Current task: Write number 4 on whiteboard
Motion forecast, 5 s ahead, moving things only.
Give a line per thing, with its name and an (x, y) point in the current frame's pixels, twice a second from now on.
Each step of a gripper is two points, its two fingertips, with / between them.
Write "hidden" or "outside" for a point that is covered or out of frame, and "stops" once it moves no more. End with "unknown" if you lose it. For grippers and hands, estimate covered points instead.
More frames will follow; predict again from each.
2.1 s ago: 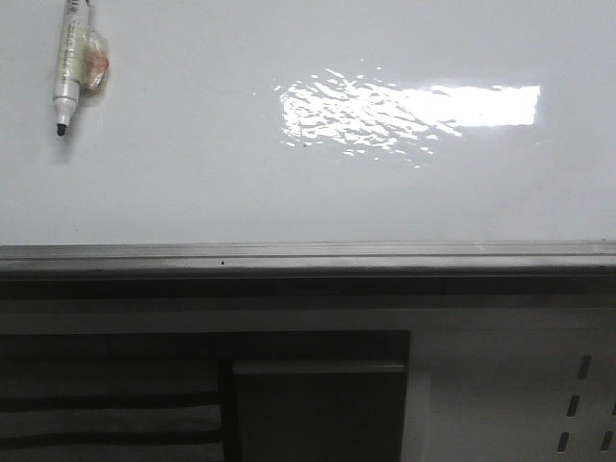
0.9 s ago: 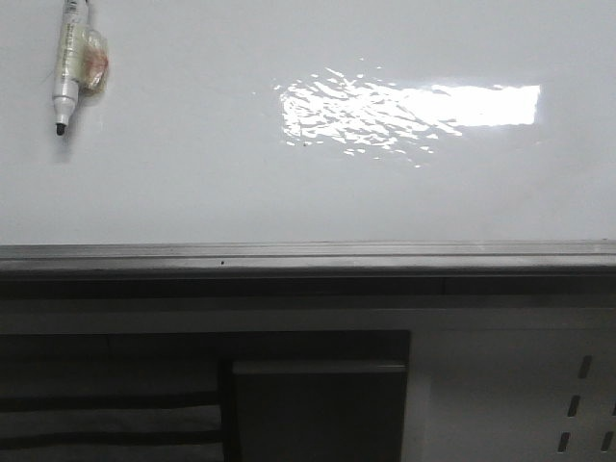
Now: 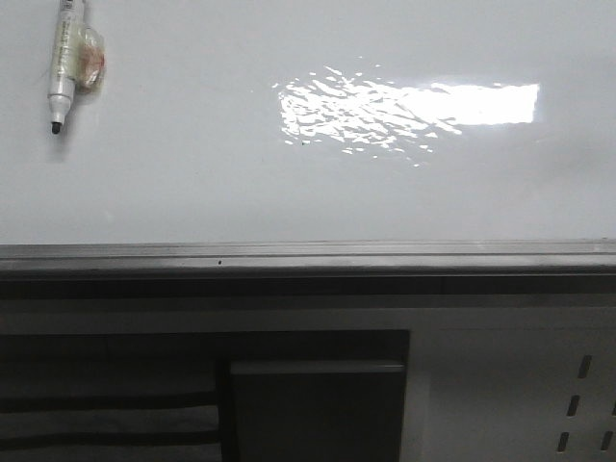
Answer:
white marker with taped red magnet: (68, 52) (68, 52) (68, 52) (68, 52) (68, 52) (71, 51) (81, 51) (87, 46) (73, 19) (181, 83) (202, 31)
left gripper: outside outside outside outside outside (106, 85)/(41, 84) (106, 99)/(62, 97) (94, 101)/(59, 94) (50, 79)/(29, 67) (94, 171)/(85, 135) (122, 115)/(114, 80)

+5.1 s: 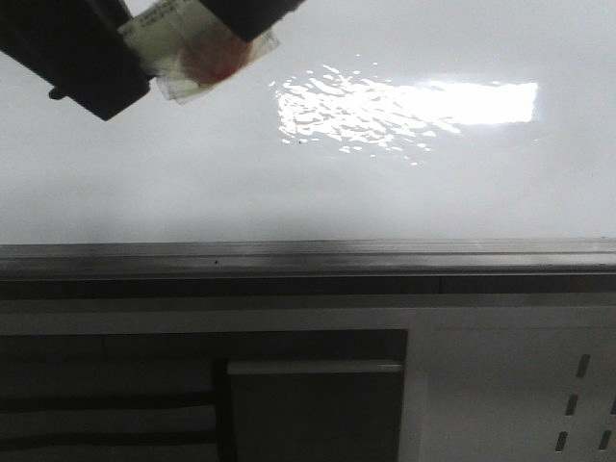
white marker with taped red magnet: (206, 21) (261, 12) (315, 4) (433, 0) (500, 6) (427, 19) (397, 31) (384, 80) (389, 84) (387, 34) (396, 6)
left gripper: (128, 104)/(120, 69) outside outside outside outside outside outside outside outside outside (203, 65)/(204, 23)
right gripper: (229, 25)/(274, 5) outside outside outside outside (449, 9)/(477, 21) (405, 22)/(436, 35) (388, 68)/(419, 77) (392, 72)/(424, 80) (402, 24)/(428, 29) outside

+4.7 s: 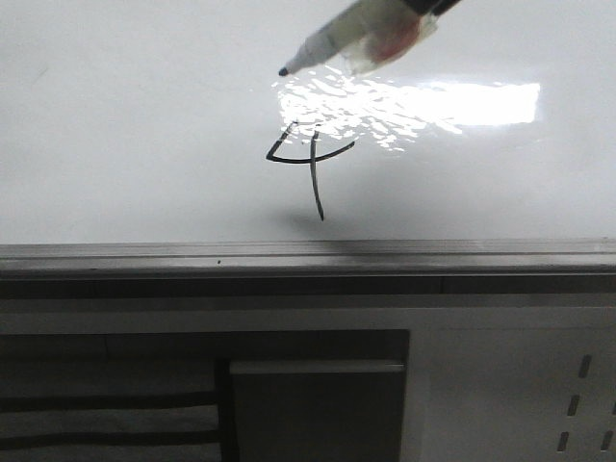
white marker with taped red magnet: (387, 14) (402, 0) (403, 0) (404, 0) (403, 0) (246, 0) (41, 4) hidden hidden hidden hidden
left gripper: outside (203, 65)/(204, 23) (270, 61)/(264, 23) (336, 56)/(325, 23) (350, 53)/(337, 22) (215, 17)/(200, 4) outside outside outside outside outside

